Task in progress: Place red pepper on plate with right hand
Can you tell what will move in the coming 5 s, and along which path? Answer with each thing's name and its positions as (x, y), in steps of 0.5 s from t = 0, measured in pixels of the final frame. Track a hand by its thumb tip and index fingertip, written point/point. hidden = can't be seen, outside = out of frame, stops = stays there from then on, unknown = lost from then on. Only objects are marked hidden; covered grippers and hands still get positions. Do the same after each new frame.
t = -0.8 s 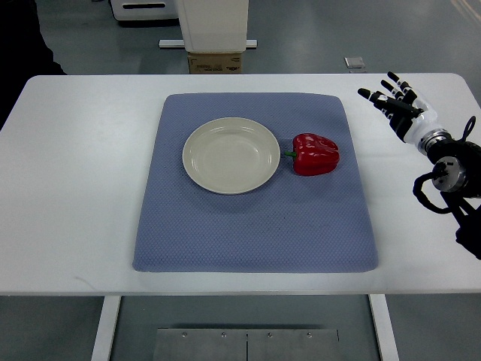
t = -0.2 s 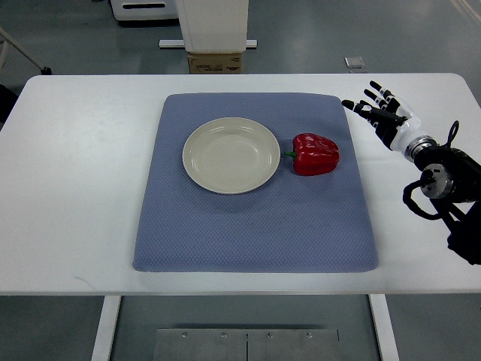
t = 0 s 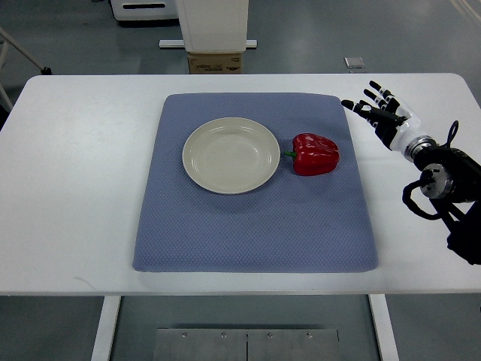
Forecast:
black and white robot hand: (343, 102)/(371, 82) (338, 100)/(367, 81) (340, 95)/(368, 75) (340, 89)/(369, 68) (340, 87)/(369, 65) (340, 86)/(370, 64) (325, 103)/(346, 65) (310, 124)/(321, 69) (298, 155)/(289, 89) (299, 173)/(284, 110) (303, 177)/(289, 119)

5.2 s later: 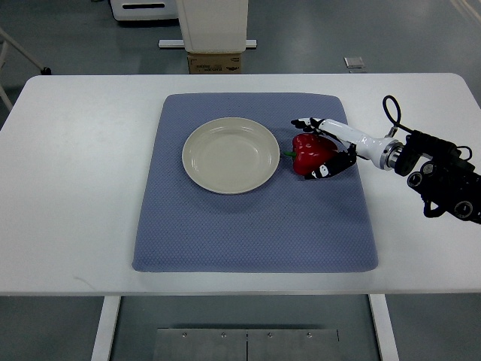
red bell pepper: (314, 154) (313, 152) (306, 133) (274, 128) (231, 143) (222, 154) (227, 155) stops
black and white robot hand: (305, 177)/(292, 122) (307, 172)/(294, 131) (299, 154)/(288, 114) (268, 148)/(257, 108) (227, 163)/(214, 121) (219, 175)/(204, 134) (223, 176)/(207, 135) (226, 169)/(214, 112) (265, 130)/(269, 67) (314, 98)/(339, 50) (335, 87)/(367, 50)

